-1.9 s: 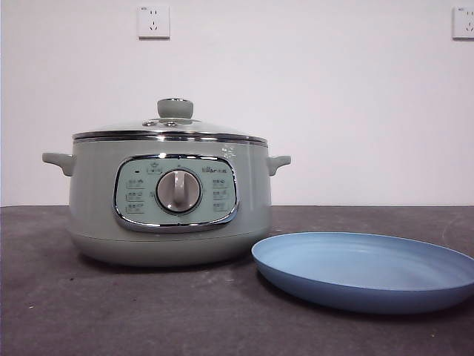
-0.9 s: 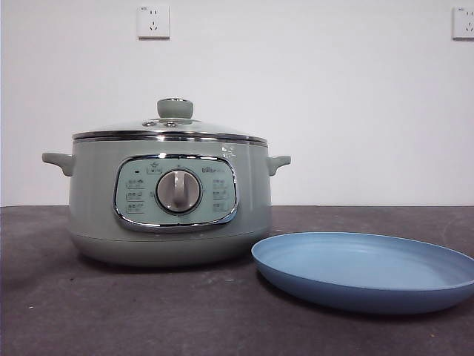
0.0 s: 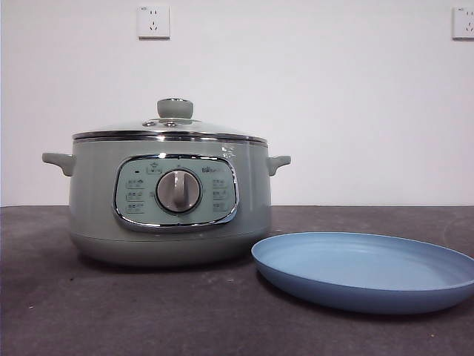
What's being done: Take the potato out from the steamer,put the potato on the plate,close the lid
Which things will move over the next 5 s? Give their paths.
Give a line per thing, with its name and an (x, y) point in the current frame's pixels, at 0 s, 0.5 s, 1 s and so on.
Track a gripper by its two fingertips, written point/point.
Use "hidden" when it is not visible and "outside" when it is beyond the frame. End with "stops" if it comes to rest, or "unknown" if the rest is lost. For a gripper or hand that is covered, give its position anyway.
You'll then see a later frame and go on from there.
glass lid with knob: (170, 125) (170, 125) (170, 125) (170, 125) (170, 125) (170, 125) (170, 125) (139, 74) hidden hidden hidden
left gripper: outside outside outside (102, 21)/(144, 10) (151, 79)/(196, 59) (157, 118)/(201, 107) (160, 116)/(195, 111) outside outside outside outside
right gripper: outside outside outside outside outside outside outside (385, 0)/(416, 15) (305, 0)/(343, 35) (189, 44)/(245, 84) (146, 126)/(212, 142)

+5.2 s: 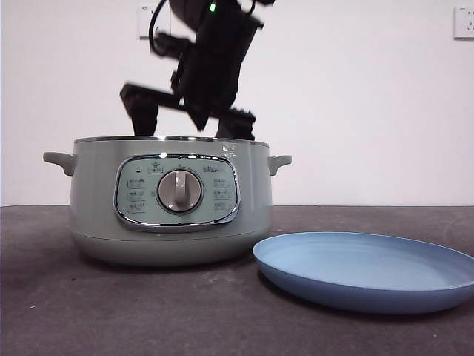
glass lid with knob: hidden hidden hidden hidden hidden hidden (84, 5) (147, 75) (169, 115) (171, 124) (170, 125)
brown potato: hidden hidden (202, 121) (298, 38) (368, 175) (374, 240) (376, 252) stops
left gripper: outside outside outside outside outside outside outside (137, 53)/(169, 48) (161, 102)/(192, 98) (162, 114)/(194, 111) (135, 68)/(171, 62)
right gripper: (142, 165)/(210, 169) (157, 177)/(199, 179) (178, 112)/(222, 113) (267, 31)/(323, 28) (331, 167)/(393, 158) (329, 212)/(394, 211) (321, 188)/(392, 197) outside outside outside outside

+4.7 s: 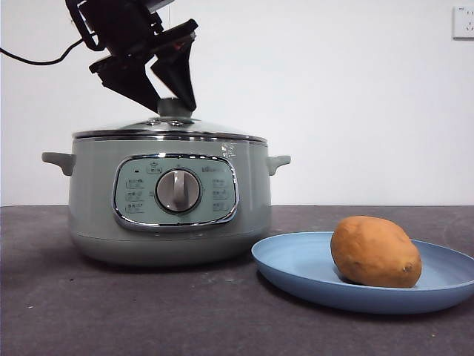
left gripper: (161, 115)/(194, 111) (118, 37)/(156, 31) outside outside outside outside outside outside outside outside outside
right gripper: outside (444, 0)/(465, 5) (437, 0)/(455, 9) outside outside outside outside outside outside outside outside

